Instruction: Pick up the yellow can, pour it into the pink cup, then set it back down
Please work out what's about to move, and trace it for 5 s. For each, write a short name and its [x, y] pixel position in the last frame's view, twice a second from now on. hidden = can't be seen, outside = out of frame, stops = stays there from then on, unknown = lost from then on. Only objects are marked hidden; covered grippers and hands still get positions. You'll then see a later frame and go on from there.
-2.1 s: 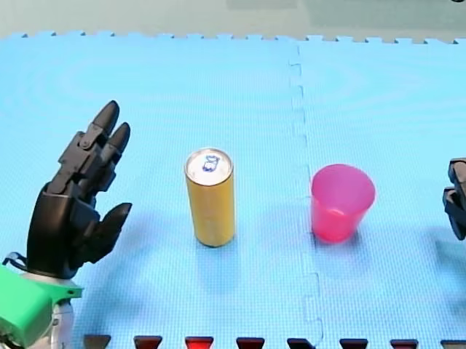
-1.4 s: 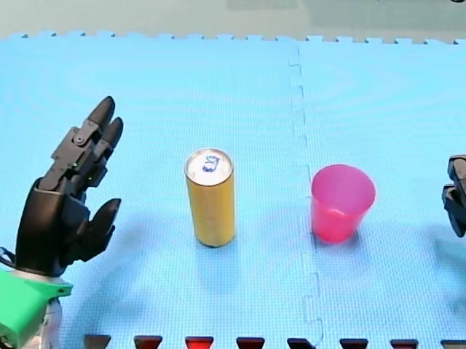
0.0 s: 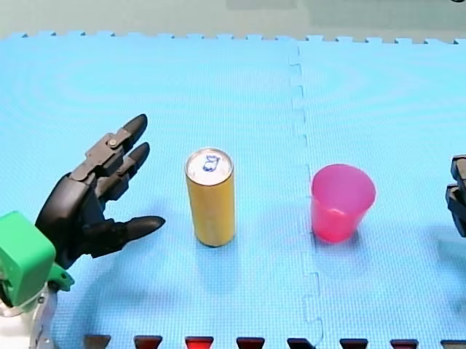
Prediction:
robot's left hand: [152, 176] [182, 183] [188, 191] [192, 190] [202, 194] [205, 195] [220, 194] [227, 188] [226, 187] [230, 179] [229, 182]
robot's right hand: [457, 213] [459, 214] [460, 215] [460, 218] [463, 218] [465, 217] outside outside outside outside outside

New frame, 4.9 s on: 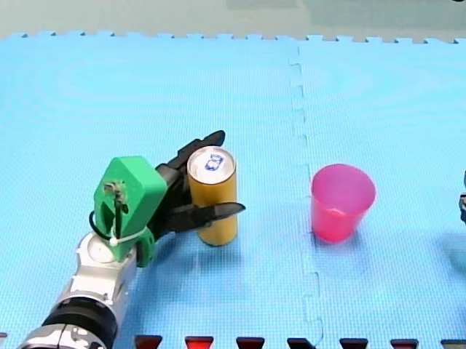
yellow can: [214, 196] [213, 190] [208, 184] [204, 166] [228, 148] [258, 131] [281, 117] [294, 109] [308, 102] [316, 110] [317, 113]
robot's left hand: [230, 181] [233, 187] [229, 186] [221, 177] [251, 128] [278, 127] [292, 127] [295, 114] [303, 103] [306, 116] [306, 115]
robot's right hand: outside [465, 224] [463, 223] [460, 223] [453, 223] [448, 224] [441, 224] [435, 224] [432, 223] [431, 224] [431, 226]

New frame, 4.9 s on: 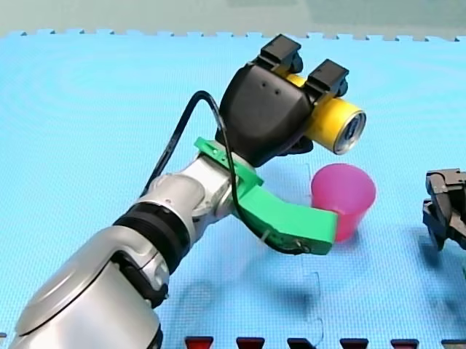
yellow can: [317, 113] [315, 113] [312, 110] [310, 109] [307, 107] [304, 106] [298, 101] [291, 94] [280, 91] [250, 113] [216, 140]
robot's left hand: [308, 115] [304, 116] [302, 114] [299, 112] [296, 110] [291, 108] [290, 109] [288, 109] [285, 95] [275, 117] [241, 136]

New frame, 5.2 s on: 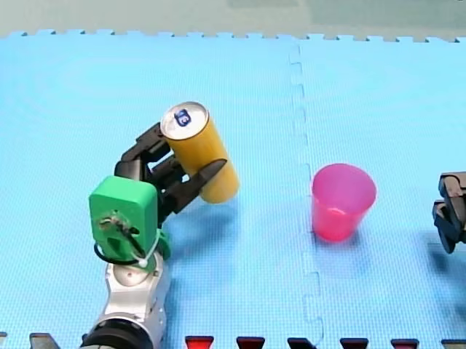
yellow can: [200, 152] [205, 166] [212, 179] [219, 190] [221, 192] stops
robot's left hand: [220, 148] [219, 170] [226, 178] [234, 189] [238, 194] [240, 198] [225, 194] [215, 192] [209, 184] [175, 186] [166, 187]
robot's right hand: [442, 229] [454, 229] [458, 228] [458, 227] [460, 227] [461, 228] [460, 228] [460, 230] [459, 230] [459, 226] [458, 223]

